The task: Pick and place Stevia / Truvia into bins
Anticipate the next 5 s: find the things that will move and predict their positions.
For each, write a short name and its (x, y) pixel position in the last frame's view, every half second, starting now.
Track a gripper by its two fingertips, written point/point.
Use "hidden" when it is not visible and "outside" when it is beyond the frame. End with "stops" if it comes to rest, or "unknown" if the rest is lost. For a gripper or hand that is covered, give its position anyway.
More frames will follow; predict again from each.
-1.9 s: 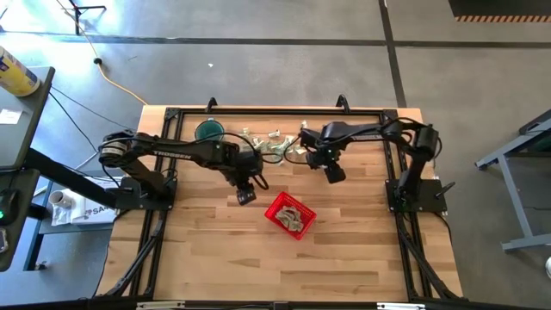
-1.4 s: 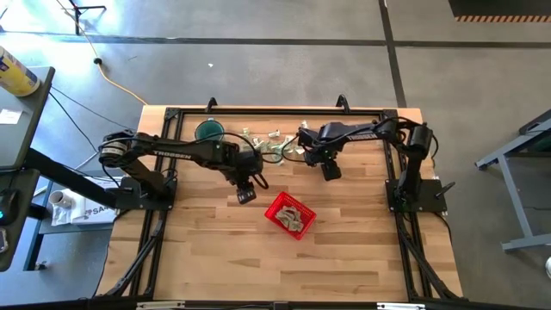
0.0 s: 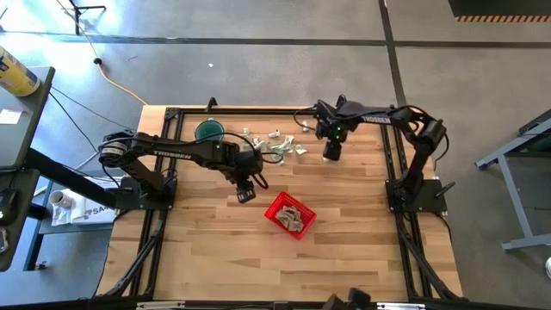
sweetener packet 1: hidden hidden (331, 152) hidden hidden hidden hidden hidden (292, 216) stops
robot's left gripper: (247, 178)/(251, 189) (248, 177)/(252, 188) (248, 177)/(252, 188) (248, 177)/(252, 188) (243, 178)/(247, 189) (242, 178)/(244, 190) (239, 179)/(240, 191) (241, 179)/(242, 190) (243, 179)/(245, 190) (244, 175)/(246, 187) (251, 143)/(257, 151)
robot's right gripper: (331, 149)/(333, 142) (327, 150)/(335, 149) (328, 148)/(336, 147) (329, 150)/(333, 149) (318, 151)/(319, 151) (297, 205)/(298, 204) (296, 212)/(300, 205) (327, 176)/(334, 172) (324, 163)/(335, 163) (322, 160)/(334, 160) (340, 169)/(351, 165)

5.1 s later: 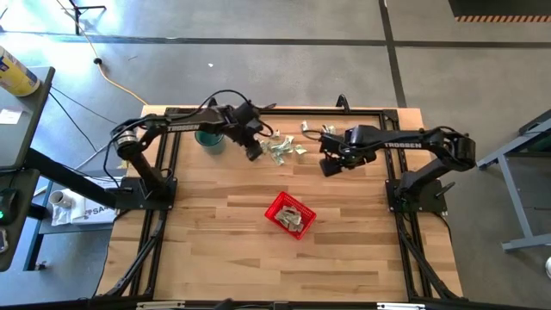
sweetener packet 2: hidden (251, 152) (251, 152) (251, 152) hidden hidden hidden (287, 214) stops
robot's left gripper: (255, 142)/(260, 150) (255, 142)/(262, 150) (254, 146)/(258, 151) (259, 143)/(260, 144) (276, 182)/(277, 183) (284, 212)/(284, 215) (271, 192)/(274, 202) (252, 158)/(254, 166) (246, 165)/(247, 173) (252, 160)/(253, 168) (277, 149)/(278, 158)

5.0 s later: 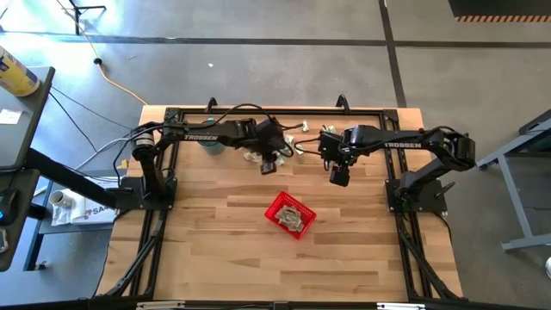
robot's left gripper: (277, 149)/(278, 158) (288, 143)/(289, 152) (288, 143)/(290, 152) (297, 136)/(299, 145) (283, 162)/(285, 169) (244, 157)/(247, 165) (245, 157)/(248, 168) (252, 151)/(255, 163) (254, 153)/(255, 161) (252, 154)/(252, 158) (262, 165)/(262, 166)

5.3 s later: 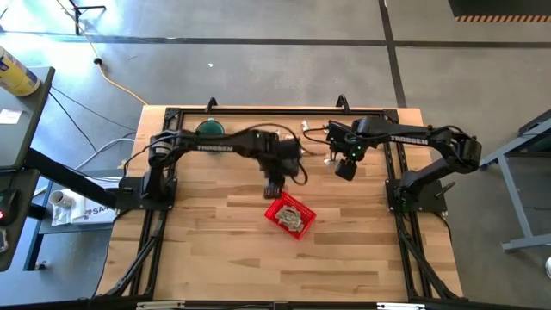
sweetener packet 4: (331, 161) (331, 161) (331, 161) (330, 161) (327, 164) (316, 181) (297, 207) (289, 210) stops
robot's left gripper: (282, 187)/(282, 188) (292, 215)/(292, 219) (278, 195)/(282, 207) (250, 186)/(256, 197) (245, 179)/(251, 190) (244, 177)/(249, 185) (246, 151)/(250, 158) (242, 145)/(246, 152) (244, 144)/(246, 153) (245, 142)/(247, 151) (248, 142)/(249, 151)
robot's right gripper: (346, 167)/(351, 158) (349, 165)/(352, 156) (335, 163)/(334, 151) (333, 166)/(331, 155) (334, 164)/(334, 163) (320, 189)/(320, 189) (298, 213)/(299, 211) (297, 200)/(301, 189) (311, 184)/(316, 174) stops

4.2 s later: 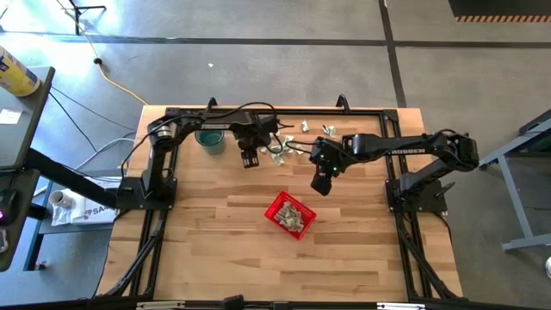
robot's left gripper: (247, 146)/(248, 155) (247, 142)/(248, 151) (246, 144)/(247, 151) (245, 153)/(246, 156) (290, 190)/(290, 192) (290, 205)/(292, 212) (280, 181)/(283, 191) (267, 162)/(272, 171) (265, 150)/(271, 157) (264, 149)/(270, 157) (253, 140)/(257, 146)
robot's right gripper: (313, 183)/(318, 173) (314, 183)/(319, 173) (314, 182)/(320, 172) (314, 181)/(320, 171) (337, 180)/(341, 168) (346, 169)/(349, 156) (330, 141)/(335, 131) (328, 136)/(336, 128) (329, 137)/(336, 132) (335, 134)/(335, 133) (331, 142)/(331, 142)

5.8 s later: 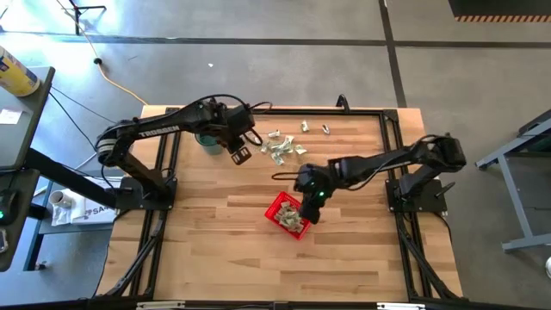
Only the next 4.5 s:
robot's left gripper: (237, 141)/(240, 147) (240, 133)/(244, 137) (241, 125)/(250, 133) (236, 133)/(241, 140) (239, 131)/(244, 139) (238, 136)/(242, 143) (240, 139)/(241, 140) (246, 148)/(247, 149) (277, 199)/(277, 200) (278, 214)/(278, 218)
robot's right gripper: (299, 216)/(300, 215) (302, 198)/(311, 189) (308, 186)/(319, 177) (309, 185)/(319, 175) (309, 184)/(319, 174) (309, 184)/(319, 174) (309, 184)/(319, 174) (310, 179)/(321, 169) (339, 183)/(352, 173) (338, 188)/(353, 180)

